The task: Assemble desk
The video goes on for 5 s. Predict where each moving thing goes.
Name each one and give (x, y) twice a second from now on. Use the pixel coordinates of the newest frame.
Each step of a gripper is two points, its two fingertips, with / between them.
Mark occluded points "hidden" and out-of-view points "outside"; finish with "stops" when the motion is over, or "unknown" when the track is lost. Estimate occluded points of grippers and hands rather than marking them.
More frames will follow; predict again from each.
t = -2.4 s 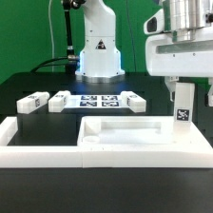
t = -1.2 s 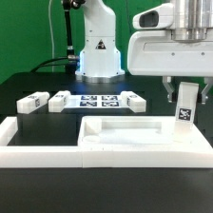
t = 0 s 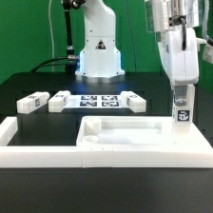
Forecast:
gripper: (179, 100)/(181, 104) (180, 100)/(180, 104) (184, 93)/(189, 101) (185, 71)/(191, 75) (185, 71)/(191, 76) (194, 57)/(206, 58) (195, 55)/outside (183, 67)/outside (179, 69)/outside (156, 83)/(187, 80) (152, 87)/(181, 83)

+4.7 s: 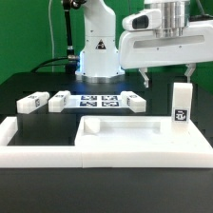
white desk leg: (134, 101) (134, 101) (134, 101) (134, 101) (134, 101) (134, 101) (134, 101) (134, 101) (132, 101) (130, 98) (126, 83)
gripper: (153, 86)/(183, 83) (141, 92)/(168, 88) (135, 94)/(162, 90) (130, 100)/(154, 95) (128, 100)/(152, 96) (125, 101)/(148, 97) (123, 104)/(146, 102) (123, 104)/(146, 101) (126, 103)/(142, 101) (128, 103)/(138, 102) (119, 75)/(131, 74)

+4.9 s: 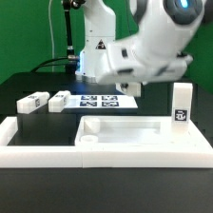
white desk leg: (129, 86) (115, 71) (108, 59) (97, 61) (72, 54) (71, 68) (72, 68) (75, 74) (79, 83) (78, 84) (79, 89)
gripper: (125, 85)/(136, 84) (110, 68)/(122, 68) (93, 44)/(108, 42) (90, 53)/(106, 51) (62, 33)/(79, 32) (59, 43)/(76, 44) (63, 45)/(81, 45) (64, 47)/(82, 47) (71, 62)/(89, 63) (69, 61)/(86, 62) (69, 67)/(87, 68)

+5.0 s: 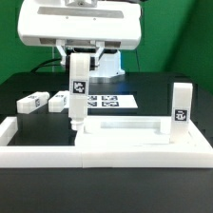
white desk leg: (79, 89) (92, 94) (86, 97) (80, 102) (85, 105) (90, 108) (89, 109) (89, 109) (89, 109) (89, 109) (97, 108)
gripper: (69, 67)/(87, 68) (81, 72)/(99, 71) (74, 80)/(91, 80) (71, 81)/(88, 81) (79, 83)/(96, 83) (80, 89)/(97, 89) (78, 90)/(97, 90) (69, 90)/(107, 91) (71, 89)/(109, 88) (80, 91)/(118, 83) (83, 96)/(120, 87)

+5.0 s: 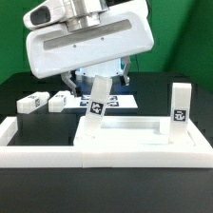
white desk leg: (97, 108) (93, 107) (90, 107) (88, 107) (88, 108) (89, 109) (93, 109) (93, 109) (93, 109) (91, 108) (90, 109)
gripper: (83, 96)/(120, 87) (81, 96)/(119, 88) (68, 99)/(104, 91) (77, 97)/(93, 94) (77, 98)/(92, 96) (86, 99)/(89, 101) (94, 94)/(105, 98) (85, 95)/(114, 93) (63, 94)/(102, 91) (77, 93)/(94, 92) (73, 94)/(80, 95)

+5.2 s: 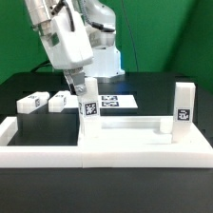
gripper: (78, 93)/(80, 94) (80, 92)/(83, 95) (81, 93)/(106, 92) (71, 100)/(107, 94) (78, 99)/(102, 96) (81, 99)/(95, 98) (91, 98)/(92, 101) (85, 95)/(102, 96) (76, 96)/(108, 93) (77, 94)/(108, 91) (82, 93)/(99, 93)

